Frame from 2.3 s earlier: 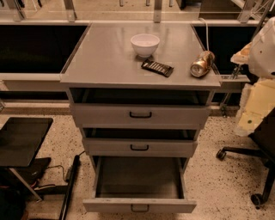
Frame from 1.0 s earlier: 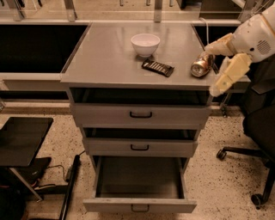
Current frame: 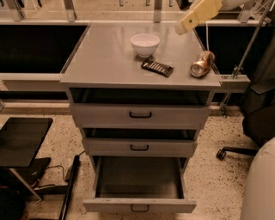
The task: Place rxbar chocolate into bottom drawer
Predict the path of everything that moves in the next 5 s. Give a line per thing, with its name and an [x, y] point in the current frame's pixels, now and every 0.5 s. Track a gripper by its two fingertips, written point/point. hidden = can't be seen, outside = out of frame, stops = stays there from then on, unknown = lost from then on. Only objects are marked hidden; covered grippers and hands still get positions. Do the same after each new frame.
robot gripper with yellow fingers: [177, 31]/[177, 0] [169, 38]/[170, 7] [155, 50]/[159, 24] [141, 70]/[148, 48] [137, 79]/[147, 58] [138, 77]/[148, 57] [137, 75]/[148, 57] [138, 73]/[147, 59] [140, 70]/[146, 62] [143, 68]/[145, 64] [147, 64]/[149, 61]

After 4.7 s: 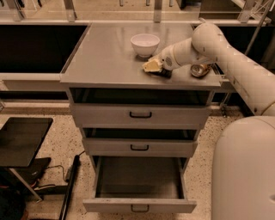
black chocolate rxbar: [158, 69] [164, 66] [171, 66] [177, 75] [176, 90] [170, 106] [162, 132] [165, 137] [159, 152] [146, 158] [133, 162]
robot gripper with yellow fingers: [143, 68]/[145, 64] [149, 62]/[151, 59] [154, 59]/[157, 55] [160, 64]/[163, 59] [161, 78]/[163, 71] [156, 94]/[158, 87] [147, 121]/[150, 114] [150, 126]/[153, 119] [146, 141]/[149, 135] [135, 148]/[137, 144] [123, 153]/[125, 149]

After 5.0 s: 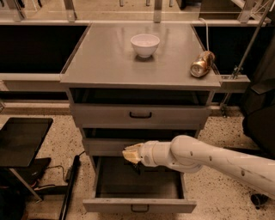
black chocolate rxbar: [133, 162] [136, 165] [138, 172] [138, 180] [138, 183] [138, 181] [137, 177] [138, 174] [141, 175] [143, 177] [148, 180]
robot gripper with yellow fingers: [123, 153]/[125, 149] [126, 157]/[129, 152] [129, 164]/[131, 160] [130, 173]/[132, 169] [131, 176]/[133, 172] [130, 175]/[133, 171] [130, 171]/[132, 168] [131, 170]/[133, 166] [135, 172]/[137, 168] [136, 173]/[139, 169] [142, 176]/[144, 173]

